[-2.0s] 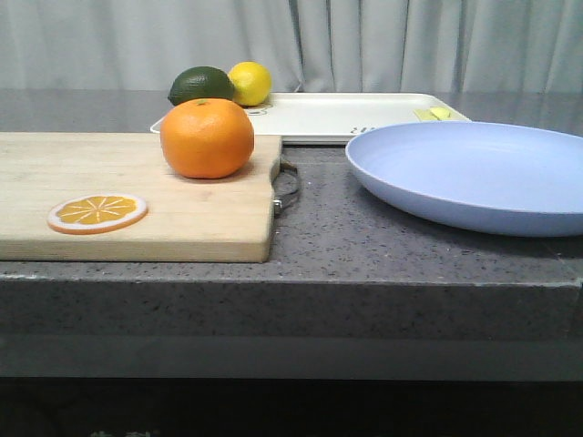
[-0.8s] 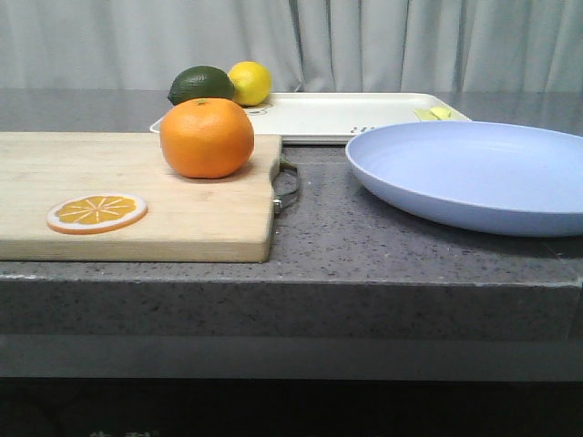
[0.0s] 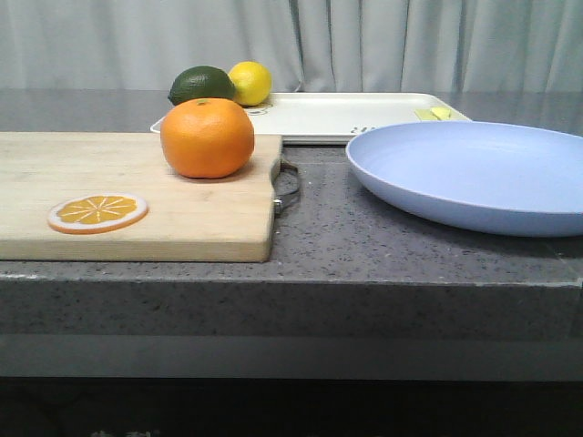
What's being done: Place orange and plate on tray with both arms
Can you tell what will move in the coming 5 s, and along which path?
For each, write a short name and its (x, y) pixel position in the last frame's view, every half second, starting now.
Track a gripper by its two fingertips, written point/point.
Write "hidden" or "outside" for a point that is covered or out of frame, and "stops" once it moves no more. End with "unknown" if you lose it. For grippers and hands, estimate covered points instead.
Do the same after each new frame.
whole orange: (208, 138) (208, 138) (208, 138) (208, 138) (206, 138) (275, 125) (393, 101) (452, 108) (467, 139) (473, 151) (473, 151)
robot's left gripper: outside outside outside (153, 1)/outside (203, 111)/(260, 116) (198, 138)/(249, 145) (346, 46)/(400, 51) (453, 130)/(517, 146) (458, 96)/(536, 110) (478, 51)/(483, 52) (434, 10)/(434, 10)

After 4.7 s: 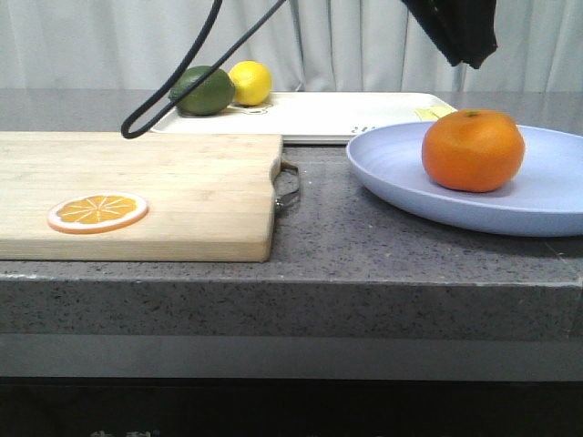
whole orange: (473, 151) (473, 151) (473, 151) (473, 151) (473, 151) (473, 151) (473, 151) (473, 151) (465, 131) (447, 80) (429, 30)
light blue plate: (494, 178) (494, 178) (494, 178) (494, 178) (494, 178) (494, 178) (494, 178) (494, 178) (487, 155) (470, 101) (453, 46)
robot's left gripper: (479, 52)/(480, 52) outside outside outside outside outside outside outside stops
robot's right gripper: outside outside outside outside outside outside outside outside (577, 154)/outside (578, 154)/outside (574, 60)/(579, 64)

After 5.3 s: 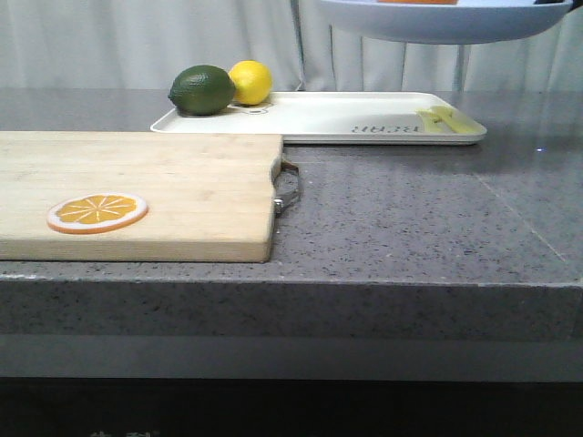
whole orange: (418, 0) (334, 29) (302, 81) (302, 90) stops
light blue plate: (443, 14) (350, 50) (316, 96) (317, 104) stops
robot's right gripper: (539, 21)/(543, 25) (429, 58)/(432, 62) (403, 93)/(407, 95) (401, 85)/(418, 97) outside outside outside outside stops

